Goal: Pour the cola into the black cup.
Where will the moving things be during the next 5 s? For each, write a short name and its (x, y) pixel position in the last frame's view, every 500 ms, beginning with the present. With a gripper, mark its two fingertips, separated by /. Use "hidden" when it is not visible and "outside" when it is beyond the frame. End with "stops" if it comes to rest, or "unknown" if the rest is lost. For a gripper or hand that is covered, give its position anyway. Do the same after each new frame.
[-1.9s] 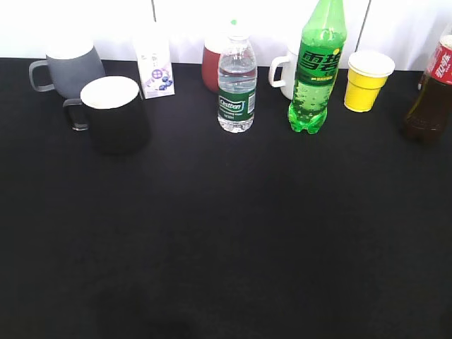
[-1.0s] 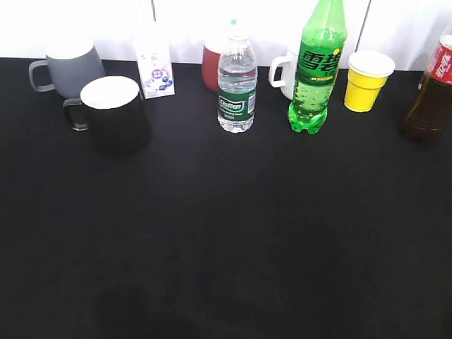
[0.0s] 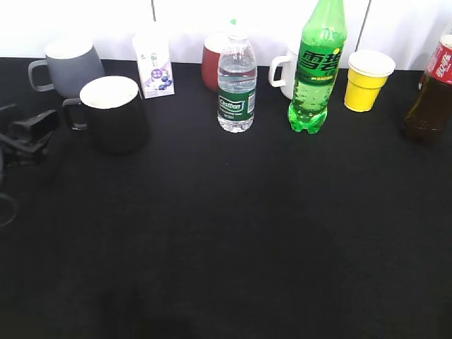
black mug with white interior: (113, 115) (113, 114) (112, 114) (94, 103) (57, 60) (40, 40) (41, 45) (42, 44) (42, 43) (47, 57) (129, 117)
cola bottle with red label: (438, 83) (438, 83) (438, 83) (438, 83) (438, 83) (438, 83) (438, 83) (439, 83) (439, 83) (448, 85) hidden
robot's left gripper: (20, 113)/(52, 117) (43, 110)/(73, 114) (68, 104)/(87, 107) (77, 100)/(79, 101) outside outside outside outside outside outside (142, 82)/(143, 83)
robot's right gripper: outside outside outside outside outside (428, 133)/outside (428, 65)/outside (421, 90)/outside (419, 95)/outside (431, 89)/outside (450, 69)/outside

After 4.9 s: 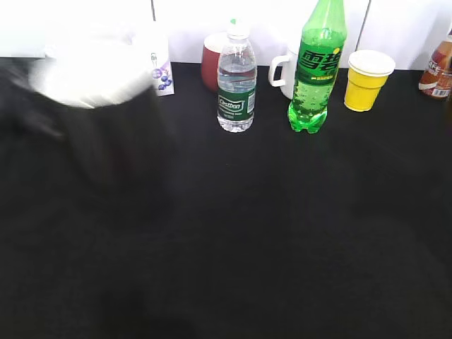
black mug with white interior: (106, 117) (248, 118) (281, 132) (288, 117) (305, 126) (314, 135) (306, 134) (296, 134) (295, 138) (227, 106) (127, 57)
cola bottle with red label: hidden (451, 28) (450, 11) (447, 11) (445, 17) (439, 31) (427, 47) (423, 41) (430, 25) hidden hidden
robot's left gripper: (105, 69)/(106, 70) (281, 63)/(282, 65) (291, 93)/(292, 95) (304, 61)/(304, 63) (336, 56)/(337, 58) (328, 91)/(329, 93) (317, 88)/(318, 89) (311, 93)/(312, 95) (311, 97)/(311, 99) (264, 52)/(265, 53) outside
robot's right gripper: outside (447, 65)/outside outside outside outside outside outside outside outside outside outside

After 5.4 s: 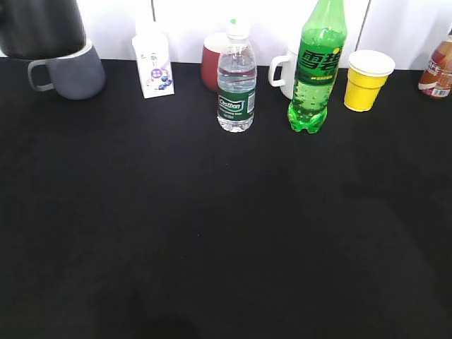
black mug with white interior: (39, 14) (57, 91) (84, 107) (108, 105) (117, 105) stops
cola bottle with red label: hidden hidden hidden hidden hidden hidden (449, 88) (441, 85) (435, 88) (437, 94) (438, 96)
robot's left gripper: outside/(1, 0) outside (49, 79)/(51, 79) (81, 92)/(83, 93) (75, 101)/(92, 102) (18, 91)/(33, 92) outside stops
robot's right gripper: outside outside outside outside outside outside outside (421, 94)/(446, 95) (417, 105)/(442, 106) (416, 110)/outside (412, 111)/outside

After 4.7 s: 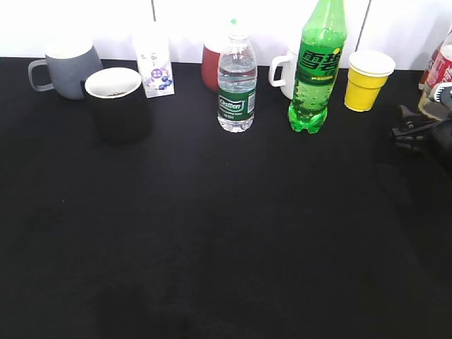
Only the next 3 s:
robot's right gripper: (410, 111)/outside (410, 126)/outside outside outside stops

